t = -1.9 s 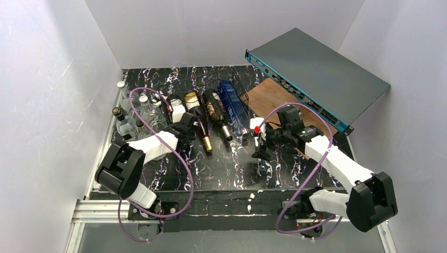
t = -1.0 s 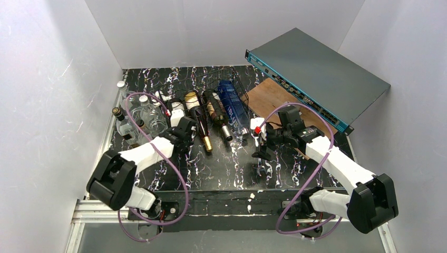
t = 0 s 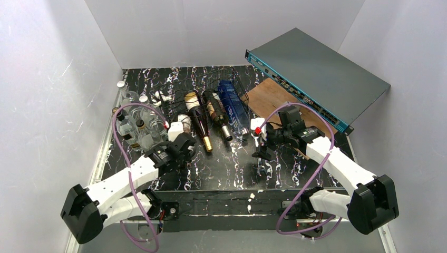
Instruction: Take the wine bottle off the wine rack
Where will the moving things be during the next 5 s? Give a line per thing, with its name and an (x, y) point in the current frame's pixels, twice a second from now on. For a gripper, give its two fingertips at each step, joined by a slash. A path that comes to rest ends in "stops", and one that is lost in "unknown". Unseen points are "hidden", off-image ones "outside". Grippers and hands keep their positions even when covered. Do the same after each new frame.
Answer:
olive-green wine bottle with label: (184, 133) (182, 139) (181, 144) (182, 152) (184, 159) (188, 163) (196, 164) (206, 163) (216, 162) (219, 162) (220, 162)
left gripper: (180, 162)/(188, 161) (177, 168)/(185, 168) (174, 174)/(182, 175) (172, 179)/(180, 181) (171, 181)/(178, 184) (173, 178)/(180, 183) (180, 173)/(185, 179) (188, 167)/(191, 174) (196, 162)/(197, 170) (200, 160)/(200, 168) (202, 159)/(203, 168)
right gripper: (253, 155)/(256, 138) (253, 155)/(256, 138) (253, 155)/(256, 138) (253, 155)/(256, 138) (253, 155)/(256, 138) (251, 158)/(254, 140) (245, 163)/(246, 143) (237, 167)/(235, 146) (229, 172)/(225, 149) (226, 173)/(222, 151) (226, 173)/(222, 152)

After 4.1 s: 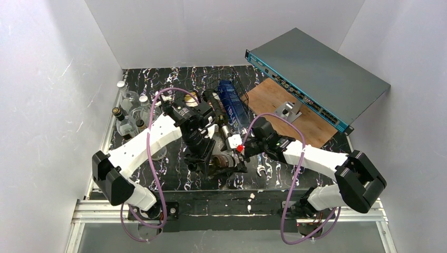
olive-green wine bottle with label: (219, 162) (219, 162) (220, 162) (221, 161) (222, 158) (224, 155) (226, 152) (225, 153) (224, 153) (215, 154) (199, 153)
left gripper: (198, 160)/(198, 168) (200, 159)/(201, 168) (203, 159)/(204, 167) (206, 157)/(206, 166) (207, 152)/(206, 161) (209, 146)/(206, 155) (210, 140)/(206, 150) (208, 138)/(203, 146) (206, 136)/(200, 144) (200, 135)/(194, 143) (188, 134)/(181, 140)
right gripper: (227, 173)/(222, 150) (226, 173)/(222, 151) (226, 173)/(222, 152) (225, 173)/(222, 153) (226, 171)/(224, 149) (228, 168)/(226, 146) (229, 166)/(228, 143) (229, 166)/(228, 143) (228, 166)/(227, 143) stops

